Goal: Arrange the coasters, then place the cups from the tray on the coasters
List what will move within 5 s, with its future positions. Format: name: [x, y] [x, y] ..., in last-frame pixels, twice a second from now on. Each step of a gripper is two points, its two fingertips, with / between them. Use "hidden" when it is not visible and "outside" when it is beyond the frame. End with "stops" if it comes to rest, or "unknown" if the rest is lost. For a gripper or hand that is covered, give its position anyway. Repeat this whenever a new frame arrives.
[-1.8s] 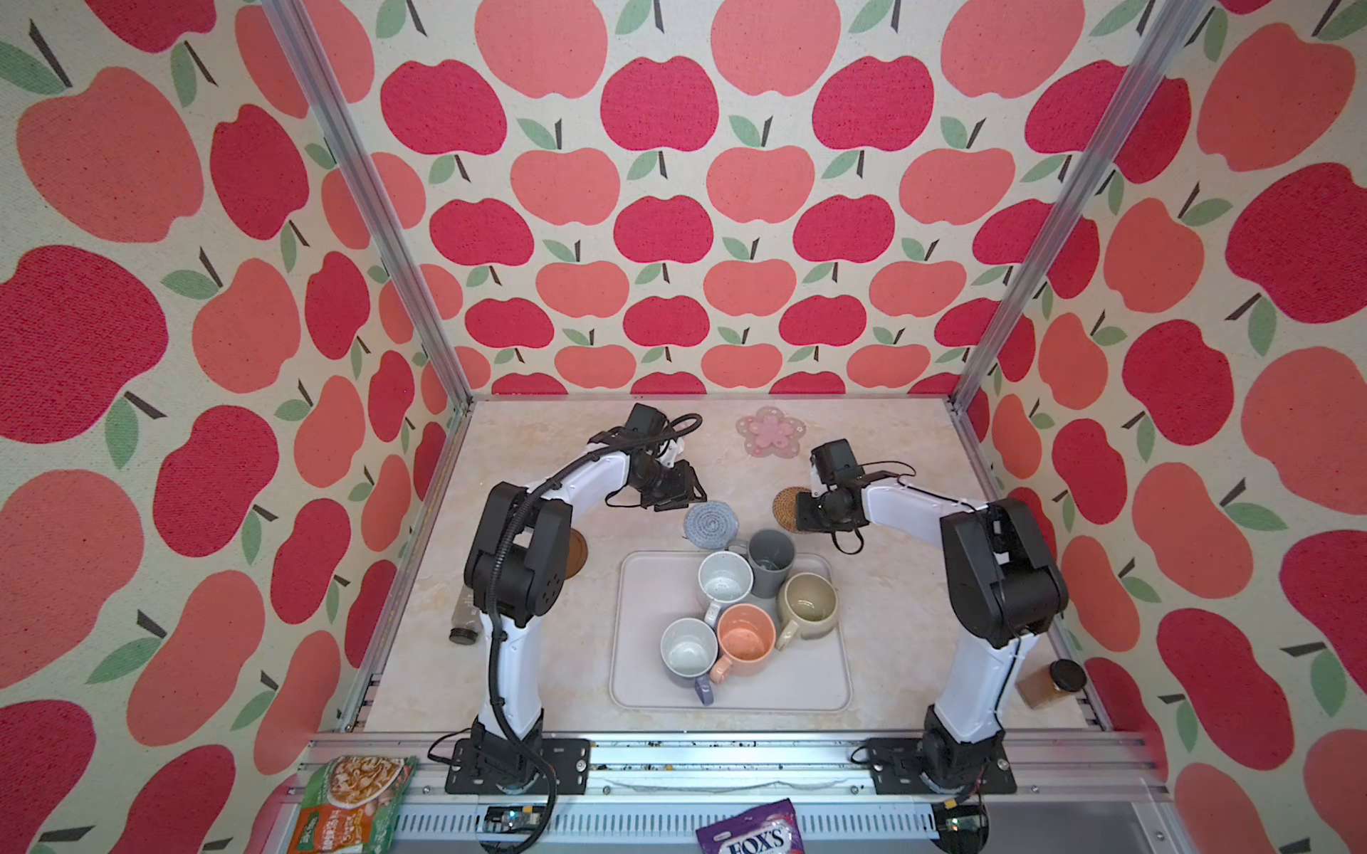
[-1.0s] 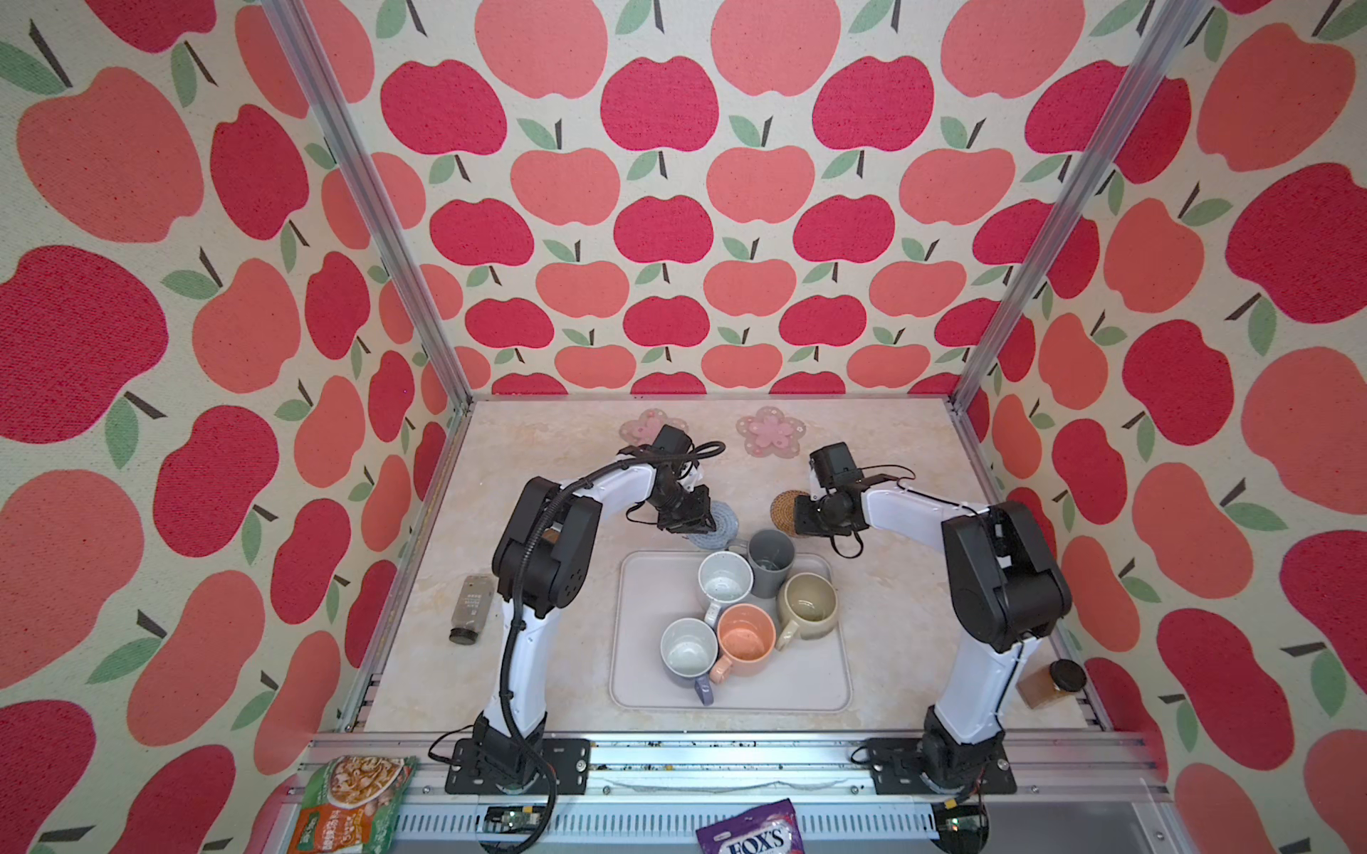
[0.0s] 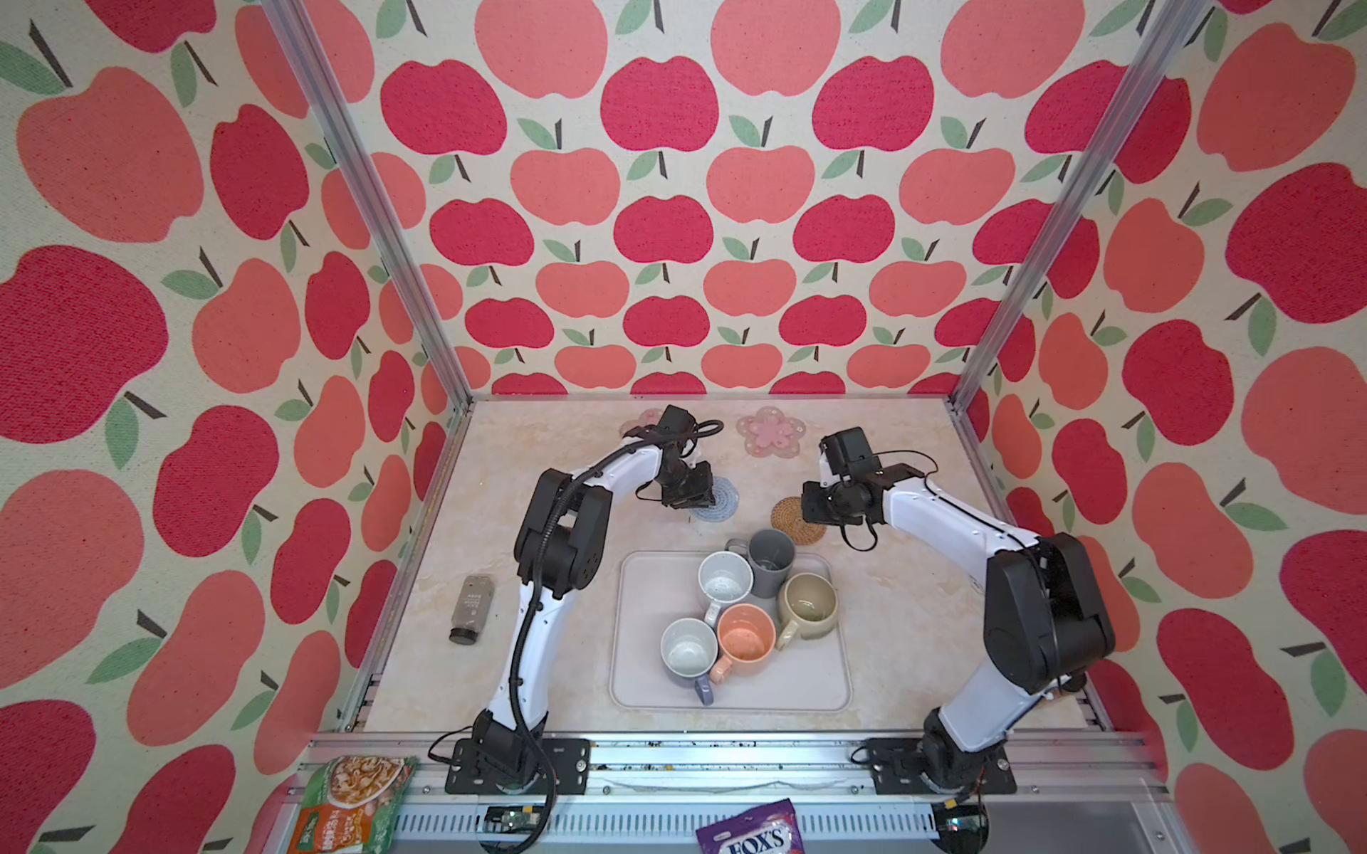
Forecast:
blue-grey round coaster: [713, 500] [713, 478] stops
dark brown wooden coaster: hidden [557, 553] [557, 553] [557, 553] [557, 553] [557, 553] [557, 553] [557, 553] [557, 553] [557, 553] [583, 531]
left gripper: [703, 506]/[715, 500] [703, 486]/[715, 478] [704, 480]/[718, 473] [678, 480]/[694, 472] [635, 482]/[650, 472] [605, 505]/[620, 494] [593, 534]/[608, 524] [580, 545]/[595, 534] [566, 551]/[581, 540] [551, 557]/[566, 547] [581, 531]/[595, 522]

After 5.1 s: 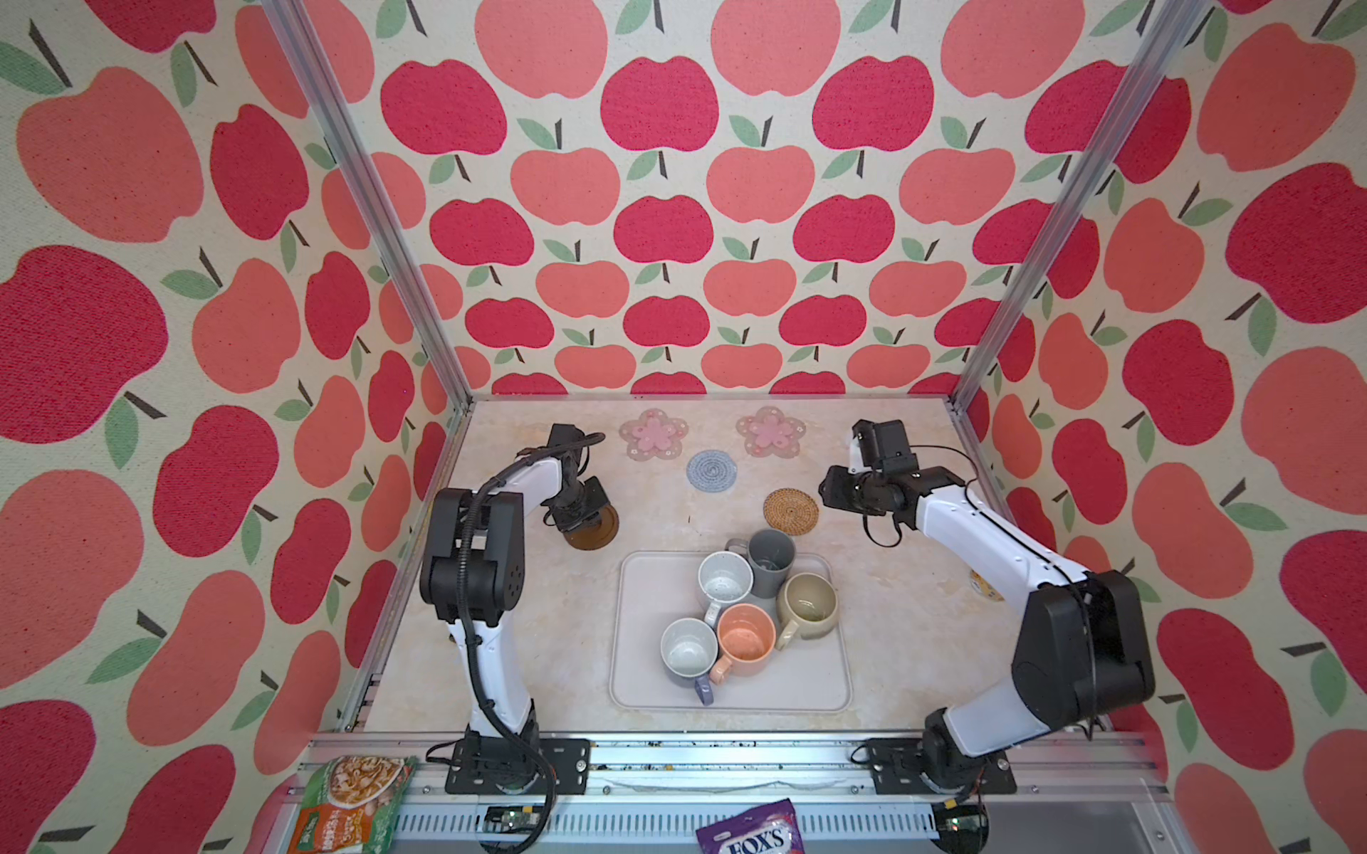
dark brown wooden coaster: [590, 525] [634, 504] [649, 502] stops
left gripper: [587, 525]/[602, 517] [630, 504]/[645, 495] [644, 504]/[657, 495] [647, 500]/[660, 492] [637, 488]/[650, 479] [627, 506]/[640, 496] [642, 531]/[653, 518] [629, 571]/[637, 558] [629, 594]/[638, 581] [637, 584]/[647, 571] [640, 573]/[651, 561]
right gripper: [822, 502]/[818, 489] [831, 508]/[827, 495] [831, 510]/[827, 497] [833, 514]/[828, 501] [836, 521]/[832, 509] [846, 541]/[842, 527] [852, 555]/[848, 540] [852, 555]/[848, 540] [847, 548]/[843, 533] [849, 559]/[843, 544] [840, 588]/[833, 573]

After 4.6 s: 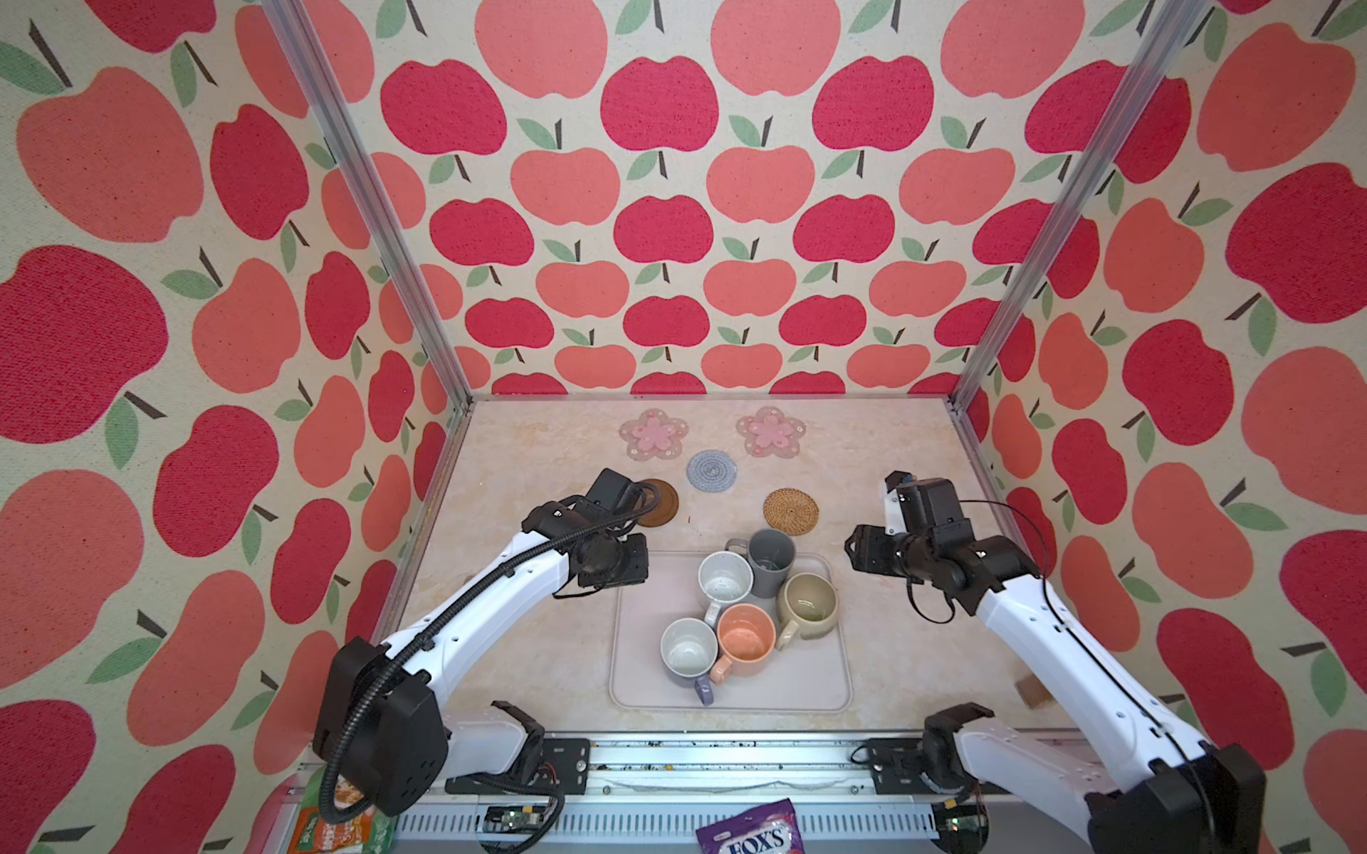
right gripper: [850, 562]/[844, 547] [838, 595]/[831, 579] [825, 629]/[817, 612] [816, 649]/[807, 632] [802, 645]/[796, 630] [789, 643]/[785, 628] [786, 642]/[781, 628] [789, 640]/[781, 630] [801, 641]/[792, 633] [815, 642]/[804, 637] [825, 643]/[812, 641]

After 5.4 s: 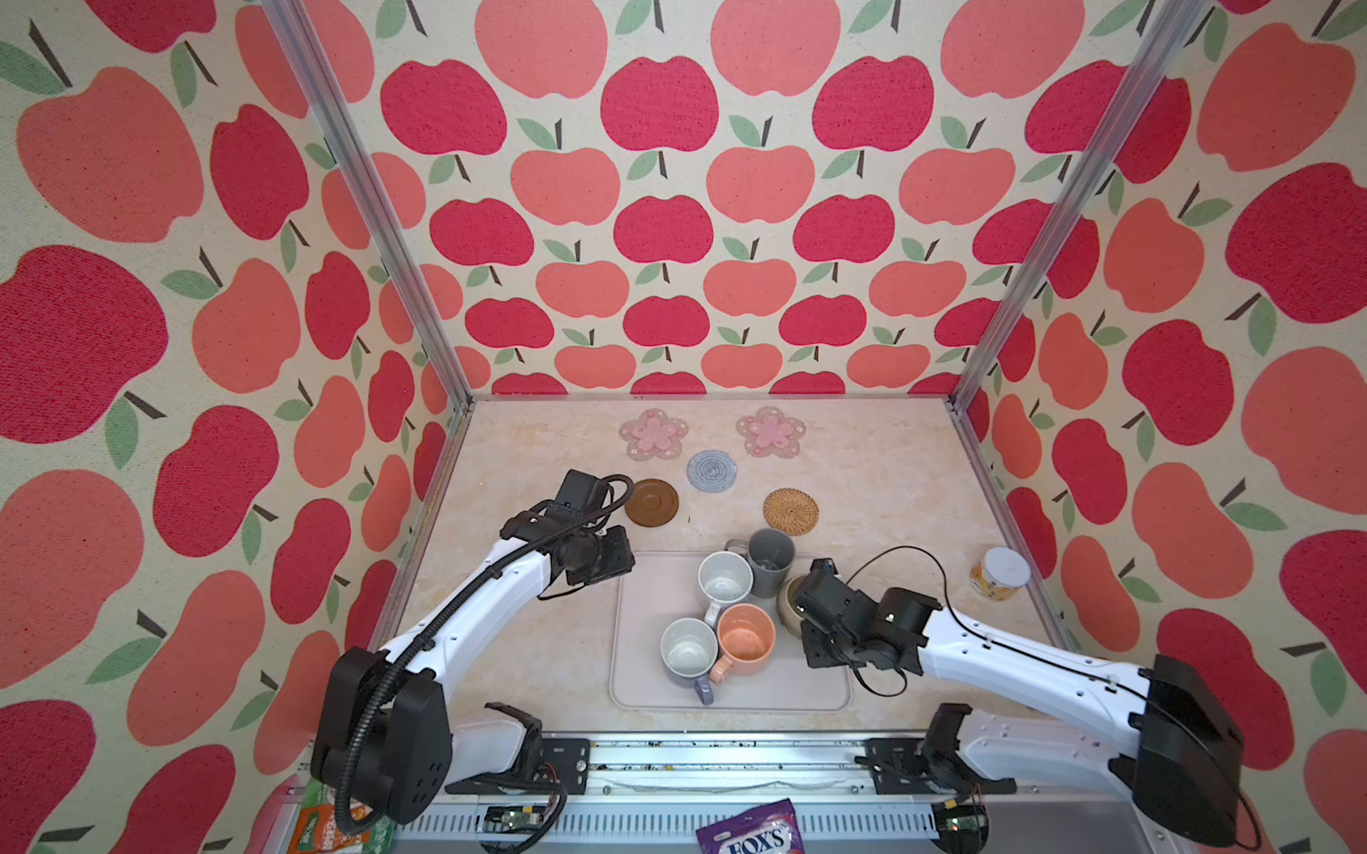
beige mug: [807, 608] [807, 608] [818, 608] [839, 591] [859, 557] [840, 506] [821, 465] [801, 429] [786, 416] stops
left gripper: [622, 572]/[634, 562] [626, 574]/[639, 564] [632, 576]/[643, 566] [636, 570]/[647, 559] [639, 540]/[652, 532] [629, 524]/[644, 515] [618, 515]/[633, 504] [613, 506]/[628, 495] stops
right gripper: [818, 645]/[805, 643] [816, 645]/[803, 643] [827, 647]/[814, 645] [846, 630]/[833, 628] [865, 596]/[852, 594] [847, 541]/[834, 539] [829, 496]/[816, 494] [807, 457]/[797, 457] [792, 442]/[780, 442] stops

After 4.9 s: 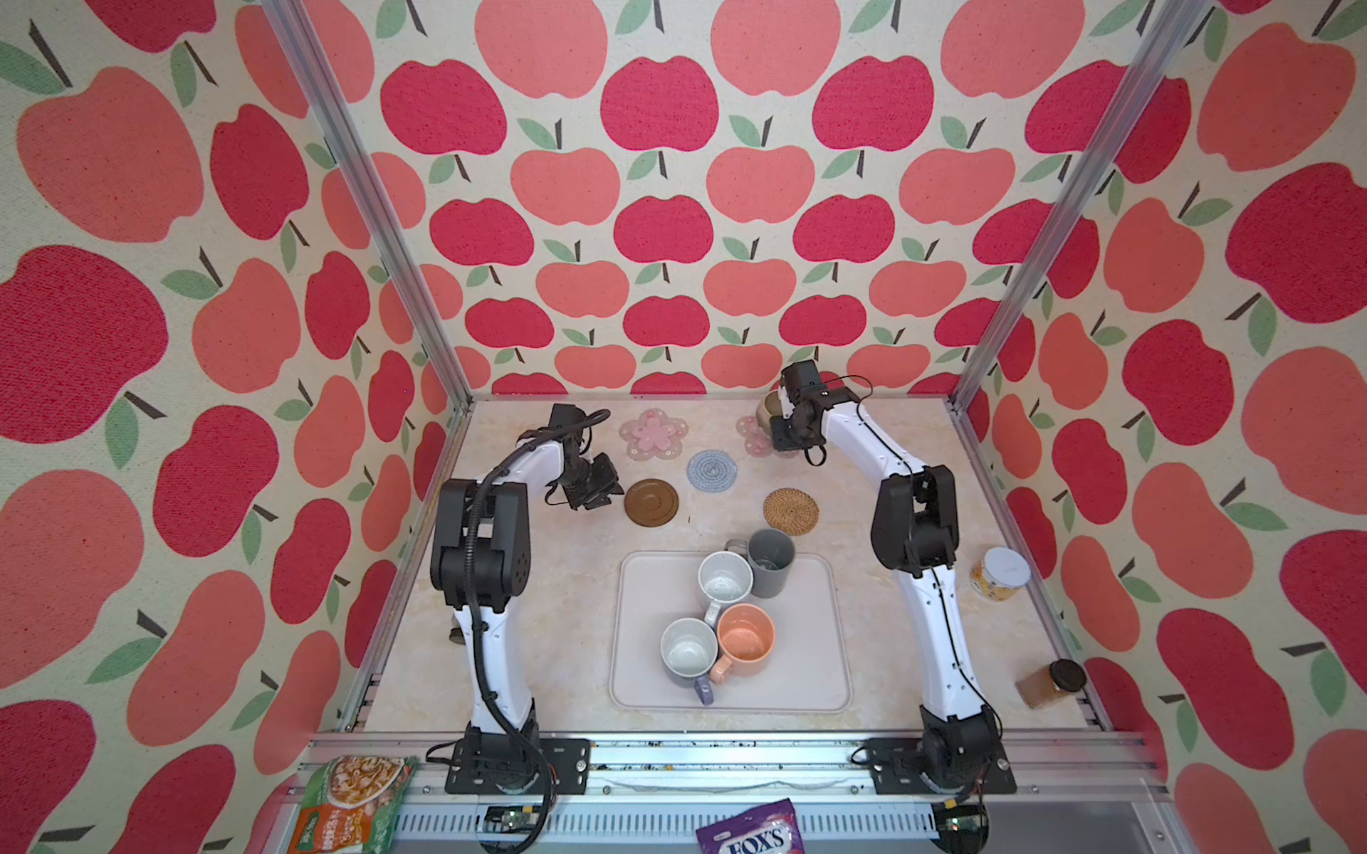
right gripper: [786, 442]/[773, 442] [784, 442]/[771, 442] [782, 443]/[770, 443] [779, 447]/[766, 445] [776, 453]/[763, 449] [783, 454]/[770, 449] [787, 447]/[774, 444] [786, 446]/[772, 443] [787, 447]/[772, 445] [791, 452]/[777, 447] [805, 478]/[795, 469]

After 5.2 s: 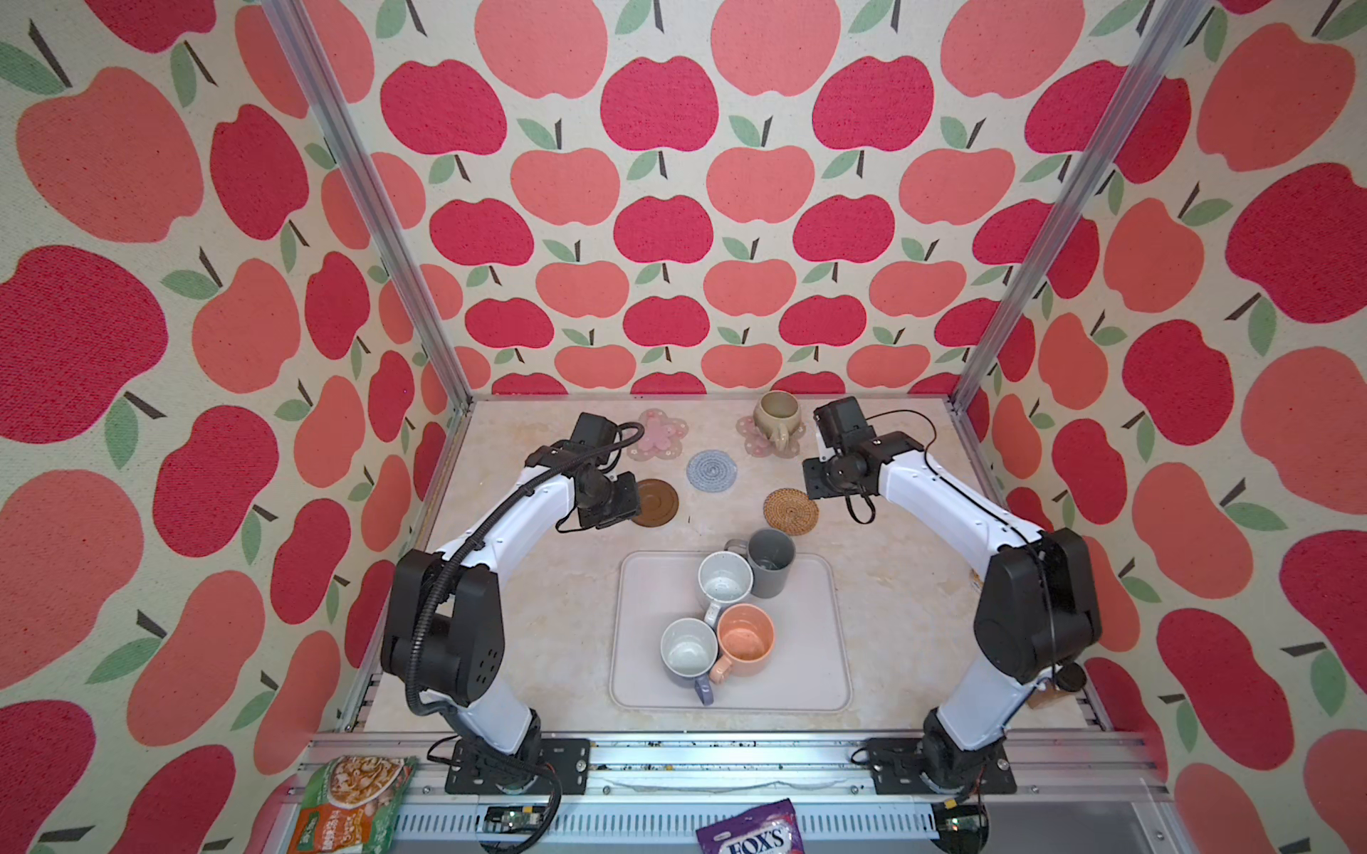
left gripper: [628, 519]/[641, 508] [630, 574]/[641, 564] [628, 598]/[636, 585] [640, 637]/[648, 623] [654, 678]/[663, 663] [675, 696]/[685, 681] [692, 699]/[705, 687] stops
right gripper: [814, 493]/[805, 483] [833, 547]/[824, 534] [848, 564]/[842, 549] [843, 561]/[837, 546] [837, 557]/[831, 542] [835, 554]/[829, 539] [836, 550]/[830, 535] stops

